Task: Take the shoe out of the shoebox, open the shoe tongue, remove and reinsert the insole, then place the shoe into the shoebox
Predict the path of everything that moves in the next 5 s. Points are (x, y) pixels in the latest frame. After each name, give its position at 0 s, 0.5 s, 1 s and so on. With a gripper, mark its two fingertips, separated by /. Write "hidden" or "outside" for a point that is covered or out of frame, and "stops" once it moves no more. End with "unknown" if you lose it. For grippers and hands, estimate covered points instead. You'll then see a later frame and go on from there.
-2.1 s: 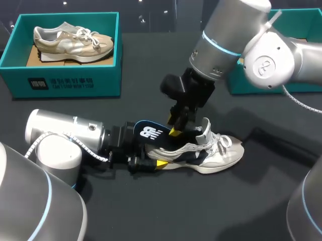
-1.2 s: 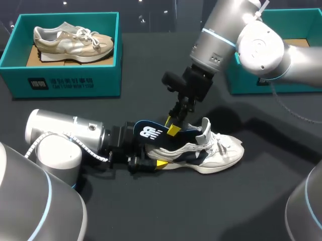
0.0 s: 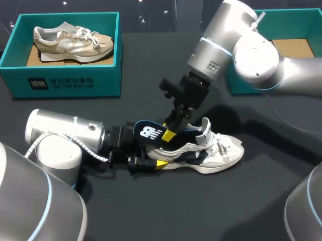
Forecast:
black and blue insole: (177, 140) (176, 138) (167, 130) (159, 119) (157, 102) (157, 84) (167, 83) (181, 86) (191, 94) (194, 107) (197, 119)
robot's right gripper: (164, 141)/(163, 137) (161, 139)/(161, 138) (152, 128)/(152, 127) (150, 124)/(150, 123) (138, 85)/(137, 84) (148, 80)/(148, 79) (168, 61)/(167, 60) (177, 68)/(176, 67) (186, 84)/(186, 83) (189, 94)/(188, 93) (191, 110)/(190, 109)

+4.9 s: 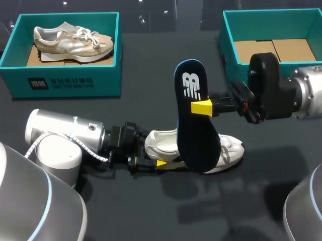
black and blue insole: (197, 118) (199, 125) stops
robot's left gripper: (167, 143)/(167, 163) (167, 143)/(167, 164) (160, 142)/(160, 165) (153, 139)/(154, 161) (151, 142)/(151, 165) (147, 136)/(148, 159) (149, 132)/(150, 155) (151, 135)/(151, 158) (155, 130)/(155, 153) (168, 118)/(166, 142) (179, 118)/(178, 140)
robot's right gripper: (190, 107)/(190, 106) (192, 114)/(191, 113) stops

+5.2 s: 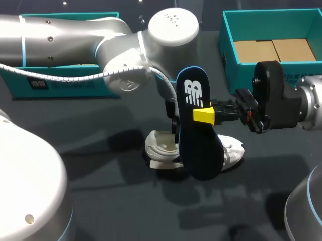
white sneaker with dark logo: (195, 150) (195, 150) (195, 150) (196, 146) (194, 145) (189, 147) (182, 148) (178, 145) (176, 149) (176, 154) (178, 157)
robot's left gripper: (181, 123)/(181, 143) (183, 132)/(183, 143) (184, 139)/(184, 139) (187, 136)/(186, 137) (184, 135)/(184, 135) (183, 130)/(182, 130) (182, 131)/(181, 132) (184, 127)/(183, 127) (182, 134)/(181, 135) (183, 139)/(182, 140) (183, 145)/(182, 145)

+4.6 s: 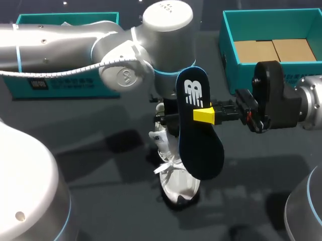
black and blue insole: (199, 126) (199, 126) (199, 126) (199, 126) (199, 126) (199, 126) (199, 126) (200, 125) (203, 122) (206, 120) (209, 110)
robot's left gripper: (183, 141)/(182, 141) (184, 146)/(183, 146) (190, 148)/(187, 148) (206, 140)/(183, 141) (206, 126)/(177, 130) (209, 110)/(181, 119) (200, 102)/(176, 116) (202, 85)/(183, 103) (195, 82)/(182, 101) (187, 69)/(182, 90) (176, 71)/(174, 92)
robot's right gripper: (192, 115)/(192, 113) (192, 115)/(192, 113) (192, 115)/(192, 113) (192, 115)/(192, 113) (192, 115)/(192, 113) (192, 115)/(192, 113) (192, 115)/(192, 113) (192, 115)/(192, 113) (192, 115)/(192, 113) (197, 108)/(197, 107) (203, 90)/(203, 89)

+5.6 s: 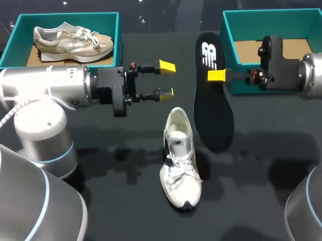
black and blue insole: (213, 95) (209, 91) (205, 89) (202, 89) (194, 89) (188, 91) (185, 92) (182, 91) (171, 91) (155, 92) (146, 88)
robot's left gripper: (175, 71)/(173, 92) (175, 71)/(173, 92) (176, 69)/(174, 91) (179, 70)/(177, 93) (183, 73)/(181, 89) (187, 77)/(186, 87) (188, 82)/(187, 87) (187, 85)/(186, 87) (173, 82)/(172, 83) (155, 85)/(155, 86) (151, 86)/(151, 88)
robot's right gripper: (207, 76)/(207, 76) (205, 70)/(205, 70) (199, 66)/(199, 67) (196, 65)/(196, 66) (189, 64)/(189, 66) (183, 67)/(183, 68) (179, 68)/(179, 70) (179, 69)/(179, 71) (190, 62)/(188, 78) (205, 67)/(202, 85) (205, 67)/(202, 85)

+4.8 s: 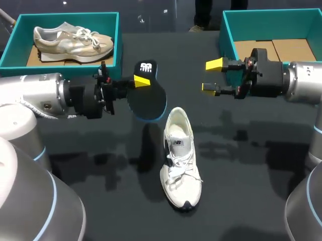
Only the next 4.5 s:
black and blue insole: (147, 92) (145, 83) (143, 73) (141, 68) (141, 78) (146, 87) (155, 90) (163, 94) (167, 94) (167, 94)
robot's left gripper: (150, 85)/(150, 87) (150, 80)/(150, 82) (148, 77)/(148, 79) (146, 75)/(146, 76) (144, 86)/(144, 87) (151, 89)/(151, 89) (160, 90)/(161, 88) (166, 90)/(167, 88) (171, 89)/(171, 88) (171, 89)/(172, 88)
robot's right gripper: (205, 67)/(202, 85) (205, 67)/(202, 85) (205, 67)/(202, 85) (205, 67)/(202, 85) (205, 67)/(202, 85) (205, 67)/(202, 85) (205, 67)/(202, 85) (205, 67)/(202, 85) (208, 63)/(212, 81) (191, 51)/(208, 67)

